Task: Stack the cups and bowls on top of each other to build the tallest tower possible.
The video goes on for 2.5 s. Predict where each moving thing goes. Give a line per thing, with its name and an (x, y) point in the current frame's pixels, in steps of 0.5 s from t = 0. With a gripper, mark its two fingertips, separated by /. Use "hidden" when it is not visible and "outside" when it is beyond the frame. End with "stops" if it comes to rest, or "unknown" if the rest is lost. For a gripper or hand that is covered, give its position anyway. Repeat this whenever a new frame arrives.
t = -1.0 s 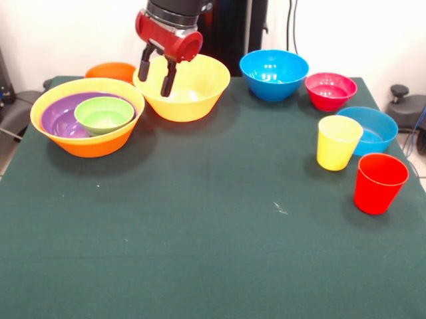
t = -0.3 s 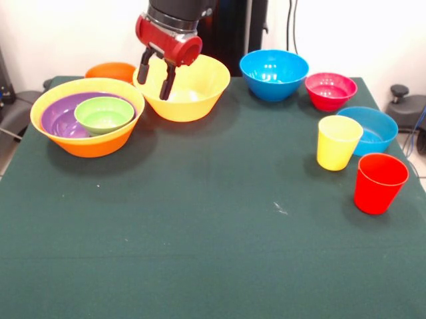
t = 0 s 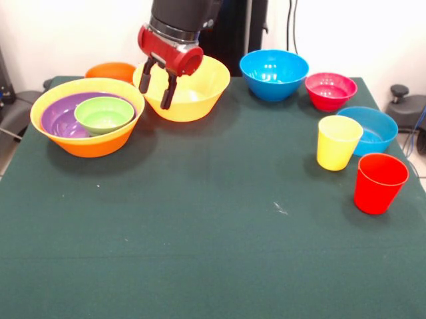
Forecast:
gripper: (163, 108)/(148, 97) (168, 114)/(153, 103) (160, 88)/(147, 78) (170, 77)/(155, 68) (178, 73)/(162, 65) (198, 75)/(181, 67)

